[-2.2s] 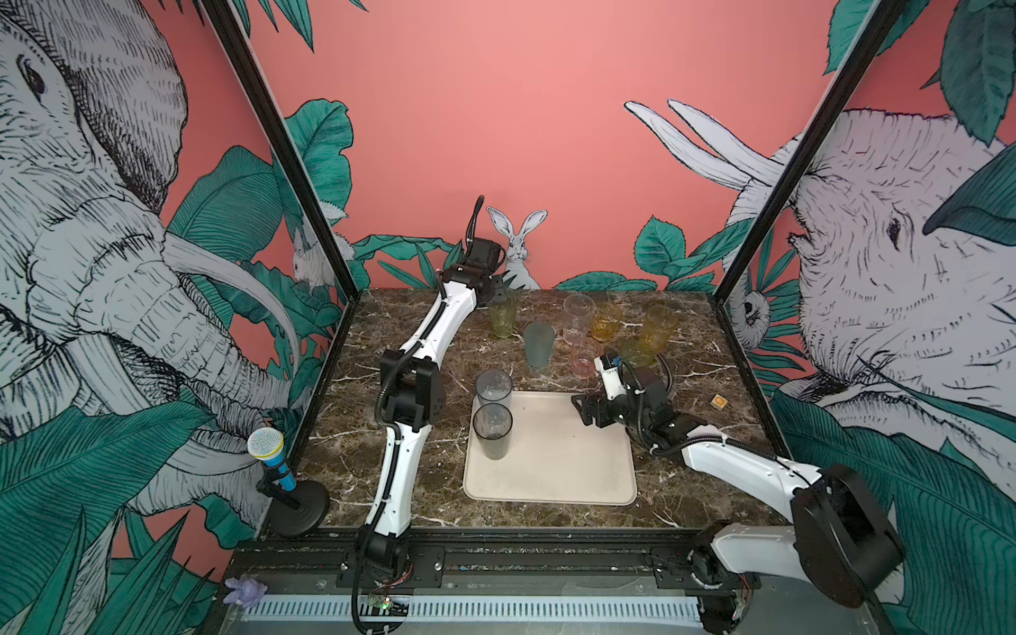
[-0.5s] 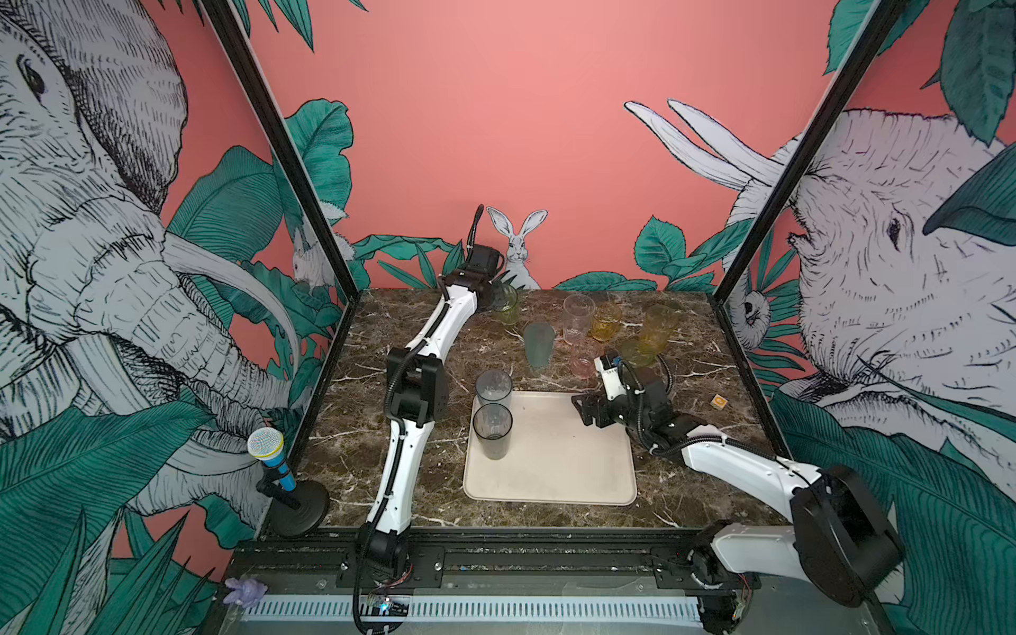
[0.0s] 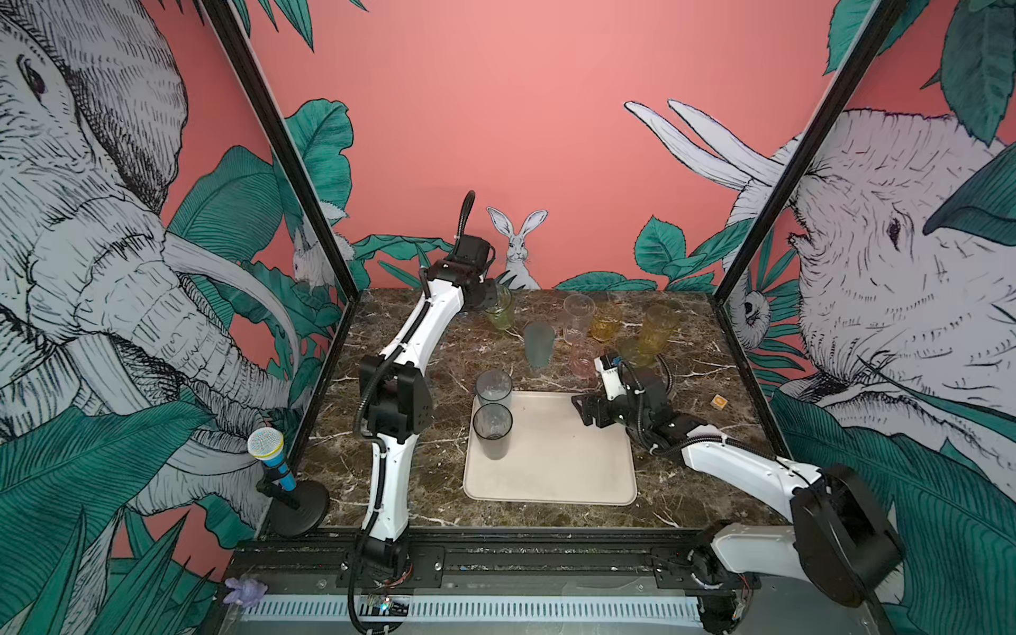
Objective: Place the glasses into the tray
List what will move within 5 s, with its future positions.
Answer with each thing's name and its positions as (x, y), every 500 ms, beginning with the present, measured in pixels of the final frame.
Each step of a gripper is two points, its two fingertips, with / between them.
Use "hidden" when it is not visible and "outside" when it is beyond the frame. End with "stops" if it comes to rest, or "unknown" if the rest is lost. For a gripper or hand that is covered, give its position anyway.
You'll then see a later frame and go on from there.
light green glass: (500, 308) (484, 316) (459, 335) (438, 377) (429, 411) (427, 440) (443, 456) (459, 464) (473, 466) (482, 467) (486, 468)
robot's left gripper: (480, 301)/(481, 301) (462, 311)/(463, 311) (434, 331)/(435, 331) (412, 367)/(414, 367) (397, 409)/(399, 409) (402, 431)/(404, 431) (420, 446)/(422, 446) (436, 454)/(437, 454) (451, 455)/(452, 455) (465, 456)/(466, 456) (467, 459)/(468, 459)

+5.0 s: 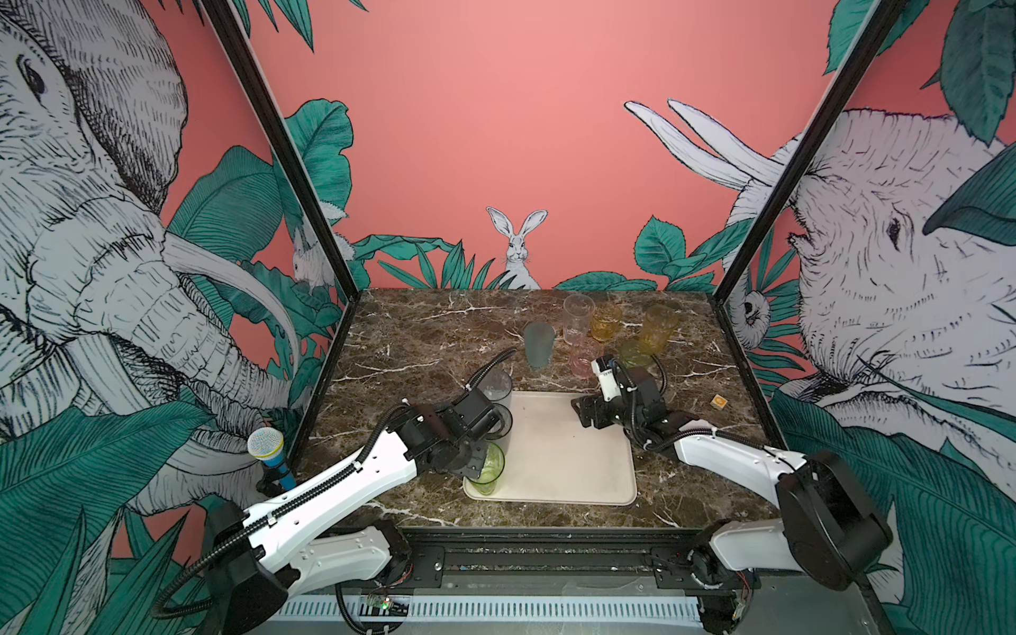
robot's left gripper: (467, 459)/(468, 459) (470, 458)/(472, 458) (469, 457)/(473, 458) (467, 452)/(478, 455) (467, 432)/(483, 436) (454, 400)/(478, 404) (438, 392)/(472, 395) (415, 403)/(461, 405) (402, 415)/(448, 415) (400, 420)/(446, 419) (396, 423)/(443, 421)
robot's right gripper: (571, 404)/(598, 396) (571, 405)/(597, 397) (570, 406)/(597, 398) (570, 406)/(597, 398) (570, 406)/(597, 398) (572, 393)/(600, 386) (572, 358)/(602, 354) (566, 325)/(598, 323) (571, 304)/(603, 305) (582, 286)/(613, 290) (582, 293)/(609, 298)

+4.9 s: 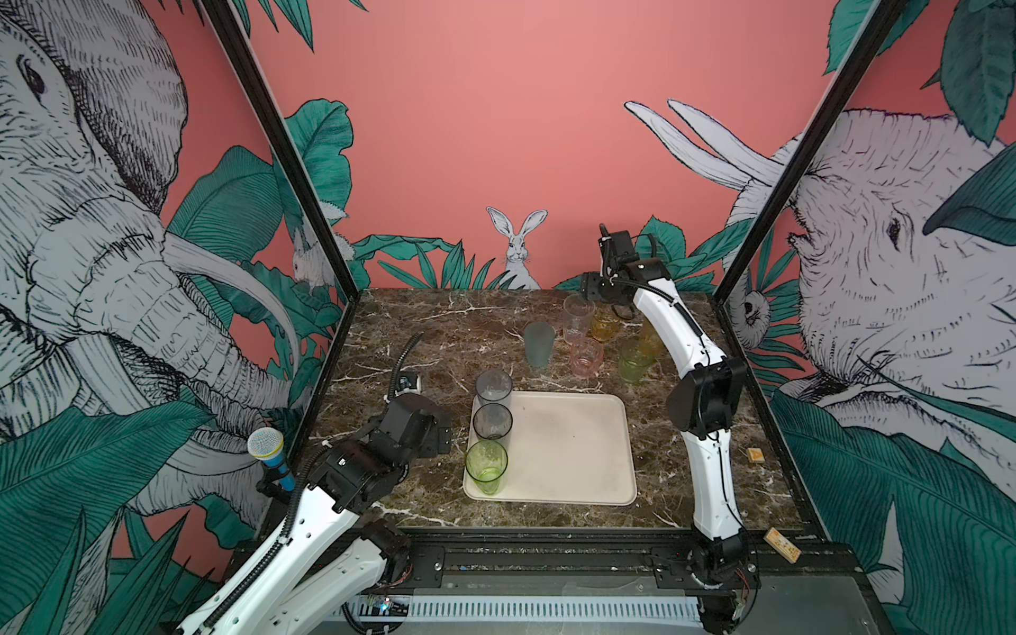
clear glass: (576, 317) (576, 317) (576, 317) (576, 317) (576, 317) (577, 316) (587, 300) (599, 301) (599, 338) (587, 374) (567, 392)
robot's right gripper: (582, 291)/(609, 296) (585, 300)/(605, 303) (587, 305)/(601, 307) (588, 310)/(595, 311) (589, 309)/(591, 310) (590, 310)/(591, 310) (605, 281)/(606, 281) (625, 283)/(626, 283) (621, 326)/(622, 326) (608, 362)/(609, 362) (583, 380)/(585, 380)

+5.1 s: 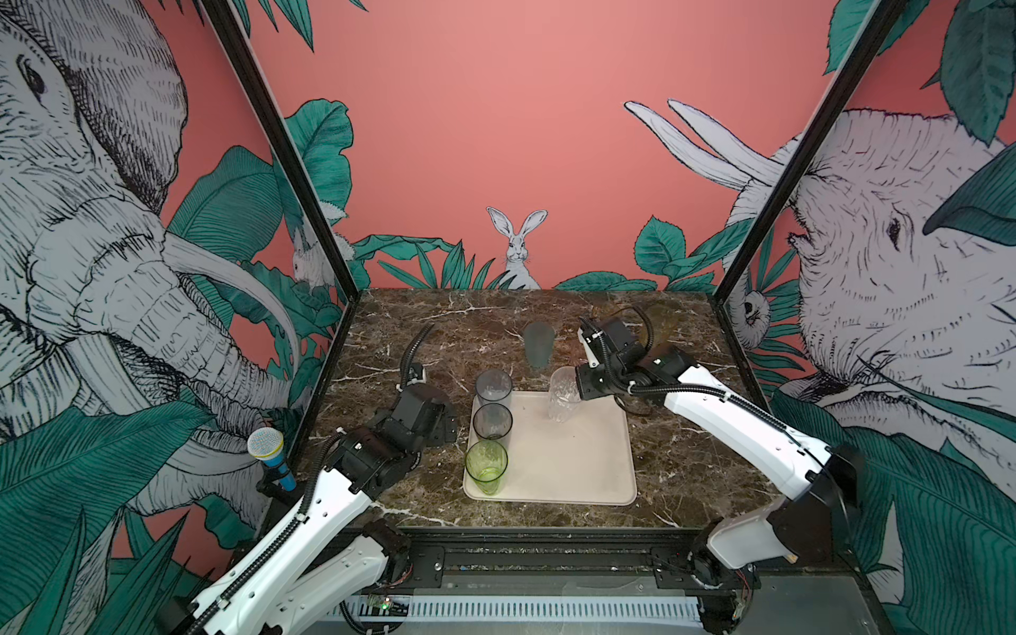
robot's right gripper: (581, 381)/(582, 381) (571, 383)/(573, 383) (566, 386)/(567, 386) (564, 387)/(565, 387) (558, 388)/(567, 386) (552, 381)/(572, 377) (554, 359)/(575, 355) (560, 326)/(582, 324) (557, 309)/(577, 308) (547, 314)/(566, 313) (544, 319)/(562, 318)

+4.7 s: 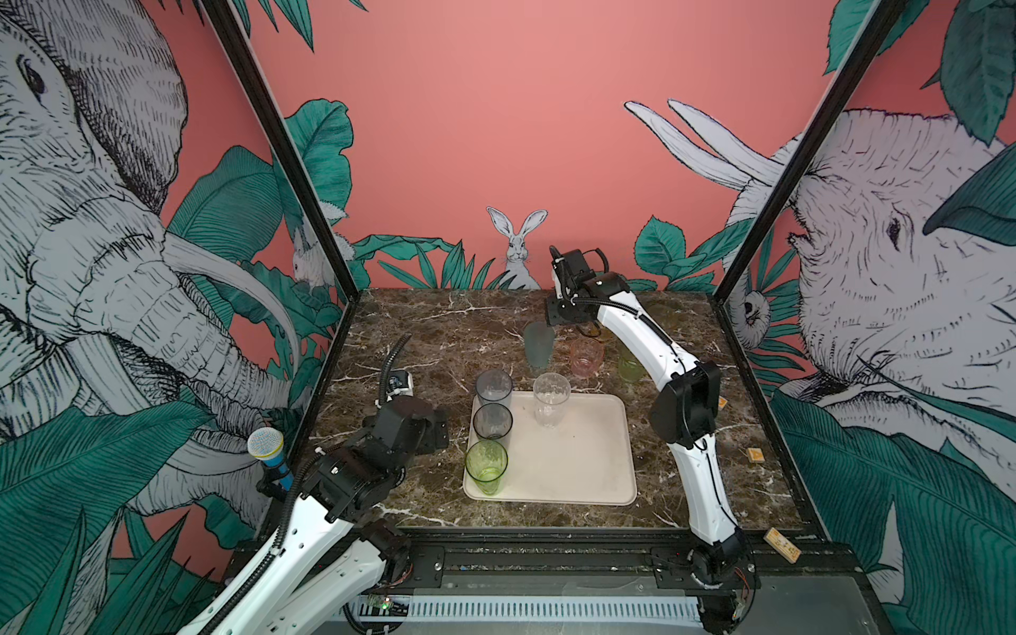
frosted teal glass: (538, 344) (538, 344) (538, 344) (538, 344) (538, 344) (550, 335) (564, 324) (589, 333) (613, 373) (601, 412) (585, 433)
robot's right gripper: (545, 317)/(564, 316) (543, 322)/(561, 321) (546, 333)/(558, 333) (551, 335)/(552, 335) (552, 336)/(552, 336) (561, 328)/(561, 328) (579, 311)/(579, 311) (608, 320)/(608, 320) (633, 363)/(633, 363) (618, 402)/(618, 402) (601, 424)/(601, 424)

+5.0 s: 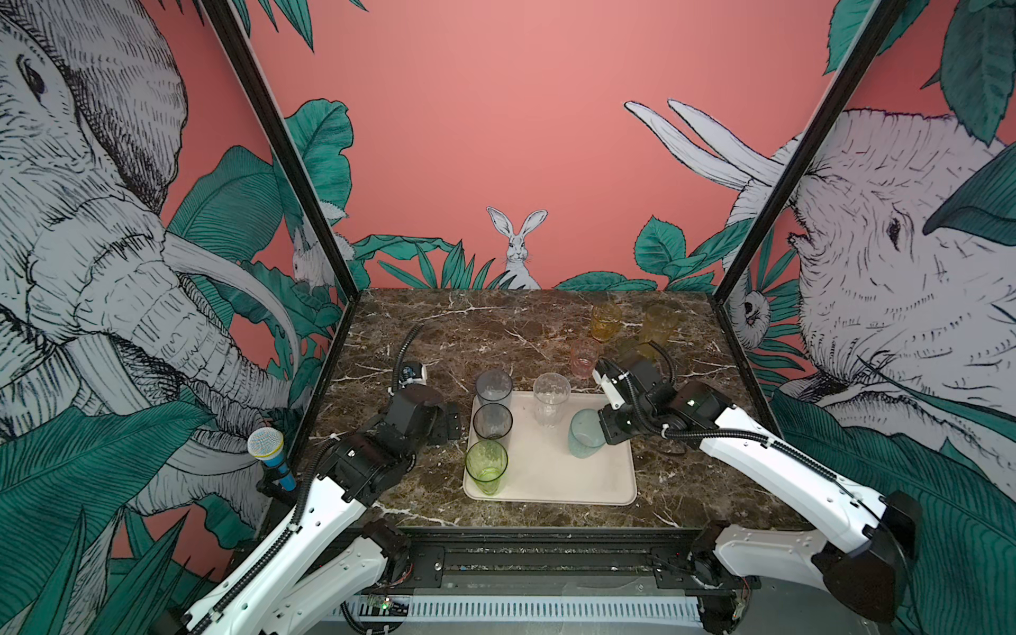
frosted teal glass: (586, 432) (569, 444) (556, 450) (552, 448) (549, 446) stops
robot's right gripper: (602, 422)/(602, 422) (582, 435)/(582, 435) (572, 441)/(572, 441) (568, 436)/(568, 436) (565, 433)/(565, 433) (563, 433)/(563, 433) (556, 429)/(564, 426) (555, 418)/(567, 413) (572, 362)/(591, 357) (638, 318)/(664, 320) (666, 314)/(689, 321)

